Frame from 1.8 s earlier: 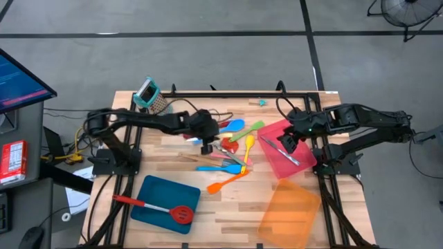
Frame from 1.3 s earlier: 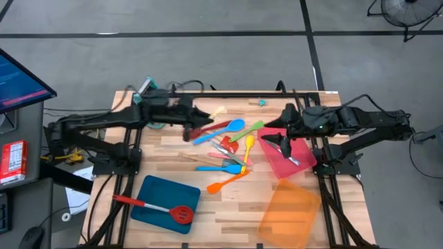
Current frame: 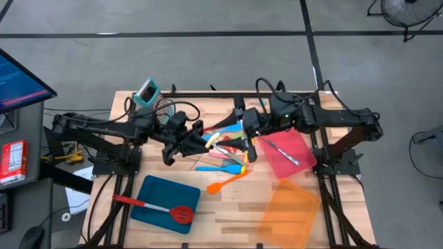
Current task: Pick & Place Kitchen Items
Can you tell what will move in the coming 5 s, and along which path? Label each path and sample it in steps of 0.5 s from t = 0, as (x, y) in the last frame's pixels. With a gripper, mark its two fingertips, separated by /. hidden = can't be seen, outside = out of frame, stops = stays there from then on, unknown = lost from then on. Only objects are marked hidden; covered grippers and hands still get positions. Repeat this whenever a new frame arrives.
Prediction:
cream-handled knife: (204, 151) (207, 150) (208, 151) (208, 152) (210, 153) (221, 153) (255, 148) (281, 146) (287, 148) stops
robot's left gripper: (211, 148)/(210, 149) (215, 147)/(214, 148) (215, 147)/(214, 149) (215, 148)/(214, 149) (216, 146)/(214, 149) (219, 138)/(214, 145) (220, 134)/(215, 141) (220, 126)/(217, 132) (217, 122)/(214, 126) (217, 121)/(215, 126) (193, 101)/(190, 105)
robot's right gripper: (216, 143)/(213, 128) (217, 148)/(213, 133) (213, 150)/(209, 140) (212, 148)/(211, 146) (212, 148)/(211, 145) (223, 149)/(222, 146) (247, 147)/(246, 145) (278, 142)/(278, 140) (279, 138)/(279, 137) stops

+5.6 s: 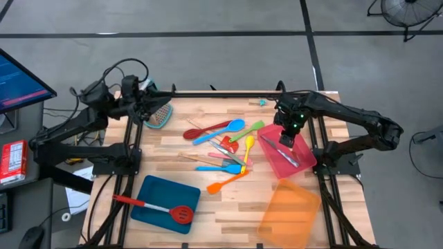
robot's left gripper: (174, 93)/(172, 97) (178, 95)/(176, 98) (178, 95)/(176, 99) (178, 96)/(177, 99) (178, 96)/(177, 99) (180, 99)/(180, 102) (195, 112)/(197, 120) (211, 123)/(217, 132) (218, 120)/(223, 128) (221, 124)/(225, 132) (222, 127)/(226, 134)
robot's right gripper: (281, 140)/(282, 139) (277, 139)/(278, 138) (273, 135)/(274, 133) (271, 134)/(272, 132) (269, 136)/(270, 135) (269, 136)/(272, 132) (261, 135)/(265, 126) (283, 127)/(284, 117) (291, 129)/(291, 118) stops

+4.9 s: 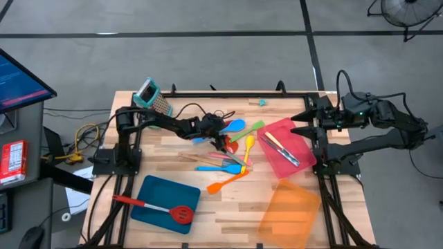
large blue spoon: (220, 131) (220, 131) (221, 128) (222, 122) (218, 116) (203, 111) (196, 110) (186, 121) (165, 146) (147, 169) (190, 131)
robot's left gripper: (222, 126)/(226, 134) (222, 130)/(223, 132) (224, 128)/(224, 128) (227, 119)/(227, 120) (222, 114)/(223, 115) (204, 109)/(204, 109) (196, 109)/(196, 110) (198, 114)/(198, 115) (189, 142)/(188, 143) (151, 173)/(149, 173) (193, 131)/(193, 133)
robot's right gripper: (290, 130)/(290, 119) (290, 130)/(290, 119) (290, 131)/(290, 120) (291, 132)/(293, 122) (287, 132)/(289, 122) (267, 137)/(271, 126) (250, 134)/(253, 123) (244, 125)/(244, 112) (238, 132)/(236, 119) (236, 136)/(235, 122) (239, 146)/(236, 132)

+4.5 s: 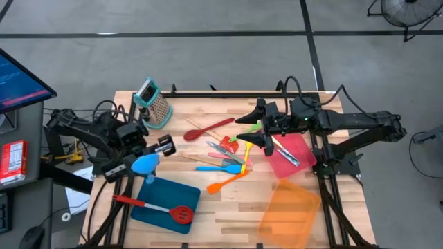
large blue spoon: (147, 169) (190, 131) (200, 137) (186, 155) (171, 172) (160, 183) (154, 189) (160, 196) (159, 202) stops
robot's left gripper: (151, 173)/(149, 173) (193, 131)/(193, 133) (204, 139)/(204, 140) (193, 162)/(194, 163) (181, 175)/(181, 176) (163, 187)/(163, 188) (160, 191)/(160, 192) (164, 200)/(163, 201) (163, 206)/(163, 207) stops
robot's right gripper: (236, 136)/(235, 122) (239, 146)/(236, 132) (241, 157)/(239, 144) (258, 173)/(253, 160) (284, 149)/(278, 136) (284, 148)/(279, 133) (284, 148)/(279, 133) stops

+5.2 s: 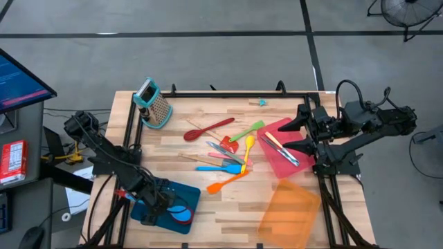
dark red slotted spoon: (208, 129) (208, 129) (208, 129) (208, 129) (208, 129) (208, 129) (208, 129) (207, 130) (207, 132) (208, 130) (205, 116)
robot's left gripper: (164, 209)/(164, 211) (165, 206)/(163, 214) (176, 188)/(175, 196) (195, 155)/(196, 162) (203, 143)/(204, 151) (206, 127)/(209, 133) (211, 126)/(214, 132) (214, 125)/(217, 131) (214, 130)/(214, 130) (216, 126)/(216, 127) (214, 112)/(214, 113)
robot's right gripper: (283, 145)/(278, 130) (283, 145)/(278, 130) (283, 145)/(278, 130) (286, 136)/(281, 122) (295, 113)/(292, 100) (291, 107)/(290, 96) (303, 102)/(303, 90) (309, 104)/(309, 92) stops

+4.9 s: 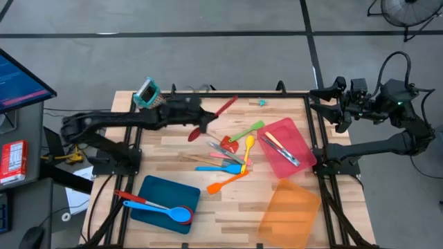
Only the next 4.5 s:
dark red slotted spoon: (212, 119) (176, 104) (136, 107) (152, 110) (167, 113) (177, 117) (183, 120) (192, 123) (197, 124) (198, 127)
robot's left gripper: (217, 115)/(218, 116) (178, 101)/(177, 101) (139, 105)/(138, 106) (153, 107)/(151, 108) (172, 112)/(171, 113) (178, 116)/(177, 117) (191, 123)/(190, 124) (196, 124)/(194, 125) (199, 123)/(197, 124) (200, 124)/(198, 124)
robot's right gripper: (308, 104)/(308, 92) (308, 105)/(308, 93) (308, 106)/(308, 93) (297, 101)/(298, 88) (243, 105)/(238, 87) (217, 104)/(206, 88) (212, 103)/(199, 90) (210, 108)/(198, 97) (207, 106)/(200, 99) (202, 102)/(200, 100)

